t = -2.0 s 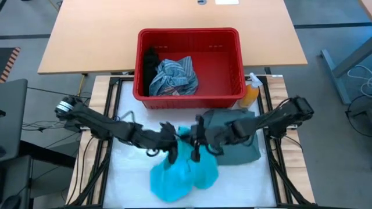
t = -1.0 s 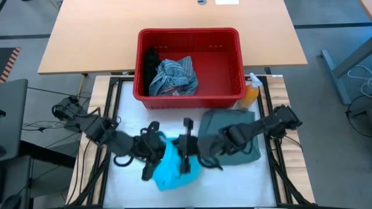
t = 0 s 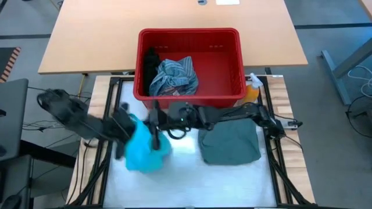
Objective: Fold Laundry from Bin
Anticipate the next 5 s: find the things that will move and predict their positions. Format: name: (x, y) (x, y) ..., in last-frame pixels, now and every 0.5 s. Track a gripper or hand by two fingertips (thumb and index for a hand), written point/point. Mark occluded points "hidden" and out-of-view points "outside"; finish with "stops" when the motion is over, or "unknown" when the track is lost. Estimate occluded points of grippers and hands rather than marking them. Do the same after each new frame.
turquoise garment: (144, 146) (182, 173) (191, 181) (190, 180) (190, 178) (190, 178) (190, 178) (192, 177) (190, 174) (176, 153) (157, 138)
robot's left gripper: (153, 128)/(153, 128) (201, 162)/(201, 162) (209, 168)/(209, 168) (184, 162)/(184, 162) (171, 152)/(171, 152) (163, 163)/(164, 165) (168, 163)/(174, 167) (179, 162)/(184, 166) (186, 167)/(186, 167) (173, 146)/(173, 146) (146, 127)/(146, 127)
robot's right gripper: (131, 133)/(131, 133) (195, 163)/(195, 163) (200, 165)/(200, 165) (188, 162)/(188, 162) (188, 158)/(188, 158) (196, 159)/(196, 158) (196, 162)/(196, 161) (194, 160)/(195, 159) (194, 162)/(194, 161) (209, 178)/(209, 177) (197, 151)/(197, 151)

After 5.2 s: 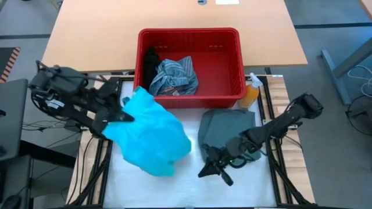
turquoise garment: (149, 134) (122, 110) (137, 138) (150, 162) (153, 172) (150, 173) (147, 174) (150, 176) (162, 173) (167, 163) (162, 151)
robot's left gripper: (134, 119)/(134, 119) (116, 101)/(116, 101) (133, 131)/(133, 131) (159, 181)/(159, 181) (149, 203)/(149, 203) outside (140, 198)/(140, 198) (137, 193)/(137, 193) (149, 176)/(149, 177) (147, 133)/(147, 133) (144, 106)/(144, 106)
robot's right gripper: (198, 175)/(198, 174) (196, 176)/(196, 176) (199, 183)/(199, 182) (200, 169)/(200, 169) (179, 160)/(179, 160) (158, 172)/(158, 171) (143, 178)/(143, 177) (156, 202)/(156, 202) (155, 174)/(155, 174) (190, 142)/(190, 141) (179, 165)/(179, 165)

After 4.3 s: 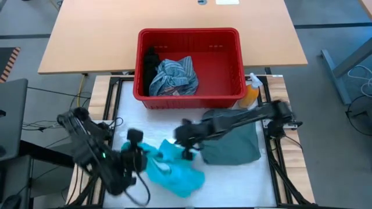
turquoise garment: (169, 167) (164, 156) (159, 144) (155, 132) (151, 143) (138, 173) (139, 175) (139, 173) (137, 167) (138, 160) (139, 152)
robot's left gripper: (152, 154)/(152, 154) (143, 111)/(143, 111) (144, 108)/(144, 109) (136, 136)/(136, 136) (129, 165)/(129, 165) (125, 203)/(125, 203) (135, 204)/(135, 204) (135, 183)/(135, 183) (137, 161)/(137, 161) (139, 148)/(138, 150) (132, 133)/(131, 139)
robot's right gripper: (174, 145)/(174, 145) (193, 161)/(193, 160) (160, 162)/(160, 162) (156, 135)/(156, 135) (156, 123)/(156, 123) (159, 135)/(159, 135) (181, 140)/(181, 139) (190, 148)/(190, 148) (155, 167)/(155, 167) (138, 164)/(138, 164) (144, 146)/(144, 146)

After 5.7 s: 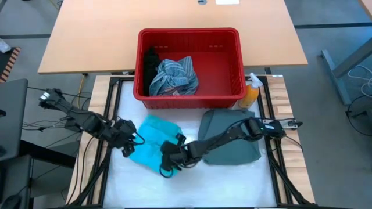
turquoise garment: (155, 145) (156, 145) (157, 145) (156, 141) (156, 137) (175, 136) (197, 135) (217, 138) (233, 140) stops
robot's left gripper: (136, 139)/(138, 144) (139, 136)/(143, 140) (142, 136)/(148, 141) (142, 134)/(148, 139) (145, 135)/(149, 137) (164, 140)/(164, 140) (200, 137)/(200, 137) (227, 140)/(227, 140) (224, 135)/(226, 136) (216, 122)/(220, 124) (227, 138)/(229, 142)
robot's right gripper: (164, 147)/(164, 147) (183, 153)/(184, 152) (178, 163)/(185, 161) (165, 152)/(174, 151) (166, 141)/(170, 140) (174, 143)/(175, 142) (212, 136)/(213, 136) (243, 140)/(244, 139) (250, 137)/(255, 133) (257, 132)/(263, 127) (247, 138)/(250, 134)

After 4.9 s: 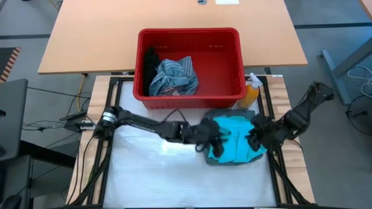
blue striped garment: (174, 78) (174, 78) (174, 78) (174, 78) (174, 78) (174, 78) (174, 78) (174, 78) (181, 70) (189, 61) (161, 98)
human hand: outside outside outside outside outside outside (141, 204)/(125, 187) (153, 200)/(139, 180) outside outside outside
robot's left gripper: (226, 133)/(228, 138) (225, 138)/(228, 141) (221, 130)/(224, 134) (221, 125)/(224, 130) (197, 115)/(201, 120) (179, 68)/(181, 72) (167, 60)/(168, 65) (167, 63)/(169, 70) (172, 72)/(172, 72) (177, 46)/(177, 46) (139, 79)/(139, 79)
robot's right gripper: (245, 136)/(249, 131) (256, 131)/(256, 131) (255, 127)/(255, 127) (242, 126)/(243, 126) (218, 139)/(219, 138) (201, 115)/(202, 114) (200, 95)/(200, 95) (199, 99)/(200, 99) (204, 113)/(205, 112) (213, 113)/(213, 113) (209, 117)/(208, 117)

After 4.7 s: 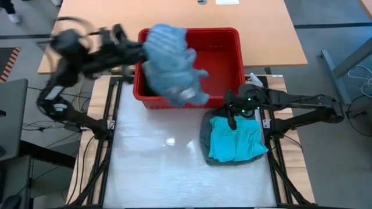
blue striped garment: (173, 67) (154, 118) (161, 127) (164, 124) (166, 122) (169, 120) (173, 120) (178, 121) (181, 122) stops
robot's left gripper: (154, 44)/(154, 44) (129, 106)/(129, 106) (132, 143)/(132, 143) (141, 131)/(141, 131) (147, 124)/(147, 124) (147, 125)/(147, 125) (152, 121)/(151, 123) (139, 114)/(140, 121) (160, 142)/(160, 148) (164, 151)/(163, 157) (169, 152)/(168, 157)
robot's right gripper: (212, 114)/(212, 114) (202, 122)/(202, 121) (170, 141)/(171, 135) (168, 139)/(168, 128) (171, 135)/(170, 126) (166, 134)/(164, 126) (164, 133)/(164, 132) (197, 123)/(197, 123) (205, 113)/(205, 113) (207, 116)/(207, 116) (209, 122)/(210, 121)

